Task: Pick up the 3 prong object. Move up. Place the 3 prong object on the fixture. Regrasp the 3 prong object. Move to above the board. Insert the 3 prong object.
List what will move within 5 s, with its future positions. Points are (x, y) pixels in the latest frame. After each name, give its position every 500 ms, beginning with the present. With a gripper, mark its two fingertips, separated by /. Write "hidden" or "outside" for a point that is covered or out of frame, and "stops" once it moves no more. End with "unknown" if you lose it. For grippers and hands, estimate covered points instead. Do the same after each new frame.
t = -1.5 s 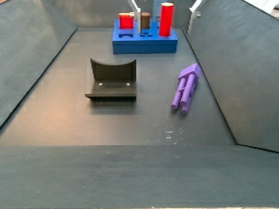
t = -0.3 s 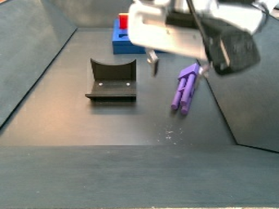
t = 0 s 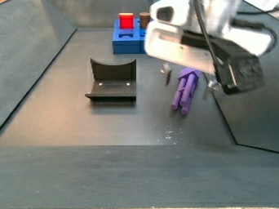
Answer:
purple three-prong object: (187, 87) (188, 87) (189, 88) (190, 87) (191, 87) (192, 84) (198, 68) (204, 52) (211, 29) (201, 15) (177, 8)
gripper: (167, 85)/(201, 96) (169, 95)/(200, 109) (168, 101)/(198, 115) (176, 104)/(190, 110) (177, 104)/(190, 110) (178, 101)/(192, 107) (180, 89)/(195, 95) (184, 72)/(201, 78) (190, 47)/(209, 53) (177, 29)/(195, 33) (160, 19)/(176, 20)

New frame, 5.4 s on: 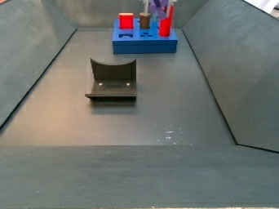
purple three-prong object: (159, 2) (144, 5) (129, 8) (116, 13) (112, 34) (112, 50) (112, 56) (111, 62) (111, 64) stops
gripper: (148, 15)/(164, 16) (136, 18)/(152, 18) (121, 27)/(139, 27) (104, 27)/(122, 27) (105, 52)/(121, 51) (106, 76)/(121, 76) (106, 87)/(119, 87) (95, 77)/(127, 77) (90, 55)/(125, 56) (87, 27)/(123, 26) outside

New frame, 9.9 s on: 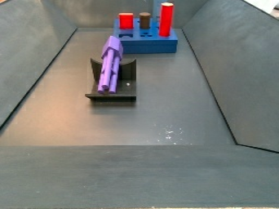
purple three-prong object: (111, 64) (111, 64) (111, 64) (111, 64) (112, 62) (108, 48) (102, 26) hidden hidden hidden hidden
gripper: outside (93, 1)/outside (97, 30)/(131, 27) (99, 49)/(130, 46) (108, 60)/(122, 58) (102, 46)/(118, 45) (96, 26)/(113, 25) outside outside outside outside

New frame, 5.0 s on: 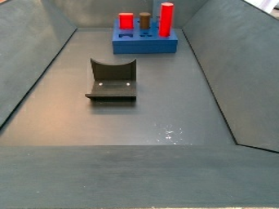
purple three-prong object: hidden hidden hidden hidden hidden (150, 0) (150, 1) (149, 3) (149, 6) (149, 9) (149, 13)
gripper: outside outside outside outside outside outside outside outside outside outside outside/(155, 1)

